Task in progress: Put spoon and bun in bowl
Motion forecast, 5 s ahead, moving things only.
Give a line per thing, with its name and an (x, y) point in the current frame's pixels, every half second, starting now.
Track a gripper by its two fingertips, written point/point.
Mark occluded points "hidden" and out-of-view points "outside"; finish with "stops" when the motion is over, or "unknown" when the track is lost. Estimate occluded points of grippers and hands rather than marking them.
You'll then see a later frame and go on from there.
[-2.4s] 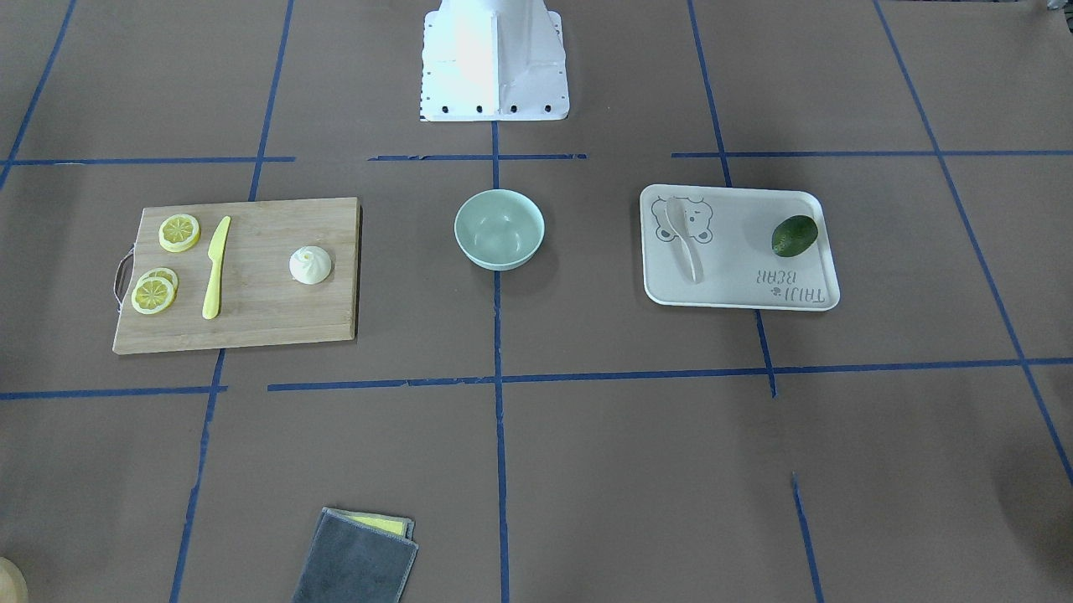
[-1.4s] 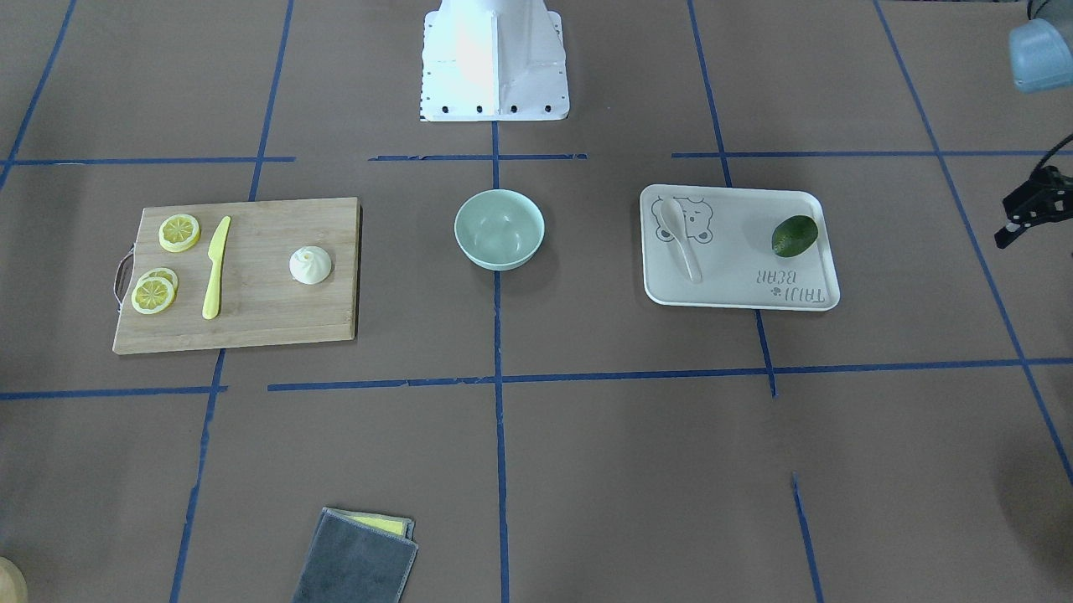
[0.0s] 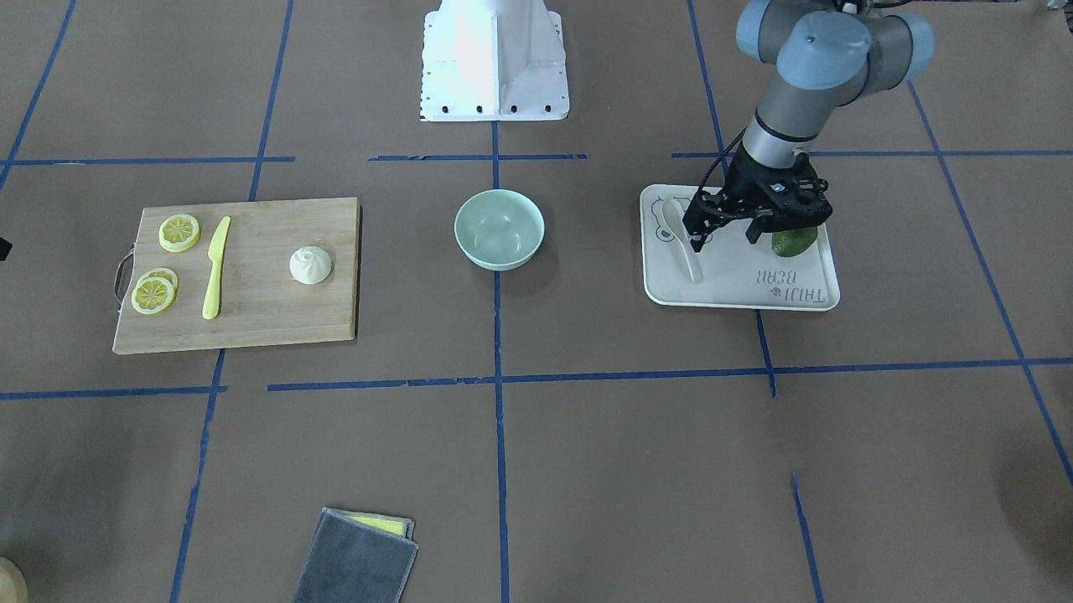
white spoon: (679, 235) (679, 235) (679, 235) (679, 235) (684, 236) (693, 238) (682, 240) (656, 240) (629, 240) (591, 241) (558, 239)
robot's left gripper: (743, 242)/(693, 250) (718, 250)/(674, 260) (711, 251)/(674, 260) (703, 251)/(676, 258) (692, 253)/(683, 255) (700, 254)/(691, 255) (705, 263)/(696, 265) (669, 264)/(660, 266) (644, 262)/(634, 264) (599, 260)/(590, 262) (572, 254)/(562, 256)
robot's right gripper: (2, 254)/outside (29, 244)/outside (51, 238)/outside (56, 238)/outside (79, 237)/(10, 240) (153, 238)/(86, 240) (235, 244)/(171, 245) (302, 253)/(240, 254) (328, 259)/(269, 260) (332, 261)/(274, 261) (329, 264)/(280, 264)

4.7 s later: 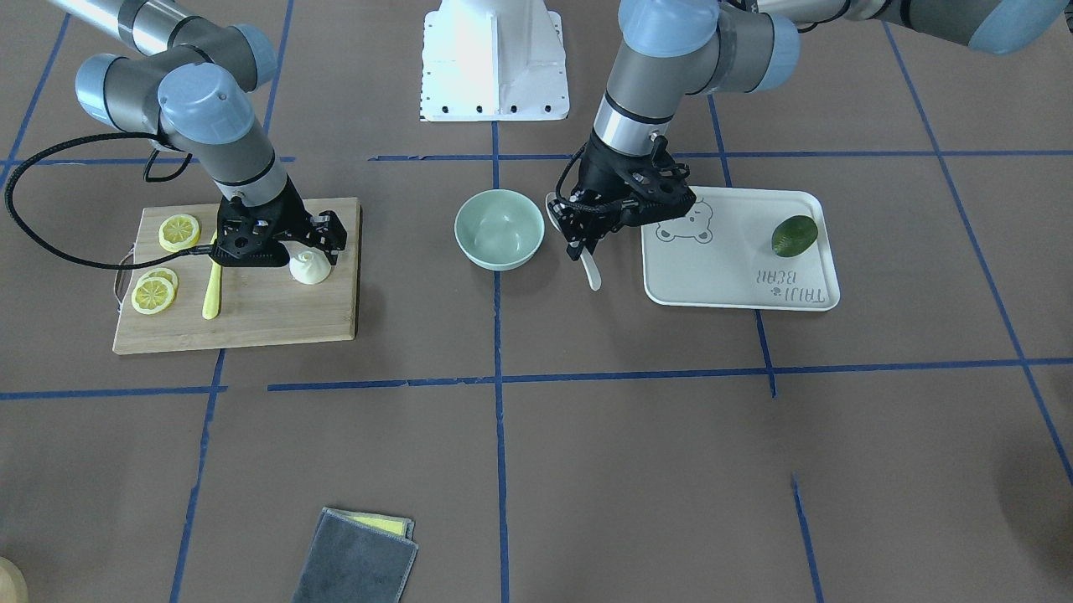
white spoon: (572, 241) (545, 237) (520, 232) (503, 228) (500, 247) stops
white bun: (310, 265) (306, 269) (301, 274) (299, 280) (309, 278) (345, 268) (432, 239) (486, 223) (495, 223) (505, 223) (510, 223)
robot's left gripper: (584, 257)/(574, 259) (556, 253)/(547, 256) (530, 246)/(521, 248) (509, 238)/(499, 240) (546, 262)/(511, 269) (641, 282)/(581, 292) (772, 302)/(704, 307) (881, 311)/(804, 313) (997, 317)/(912, 314) outside/(1031, 280) outside
robot's right gripper: (331, 262)/(275, 262) (320, 266)/(293, 266) (304, 271)/(292, 271) (306, 274)/(292, 274) (316, 273)/(302, 273) (382, 254)/(368, 255) (482, 221)/(467, 221) (527, 216)/(490, 217) (514, 213)/(455, 213) (363, 246)/(296, 246) (192, 277)/(112, 281)

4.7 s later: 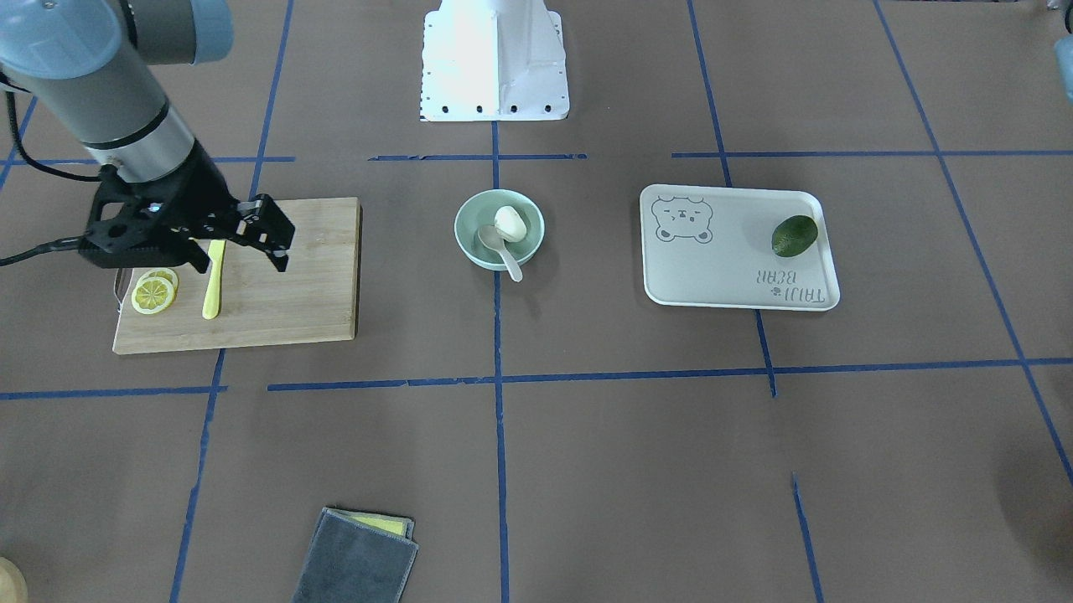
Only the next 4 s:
robot's right gripper: (281, 267)/(208, 268) (96, 277)/(11, 286) outside outside outside outside stops

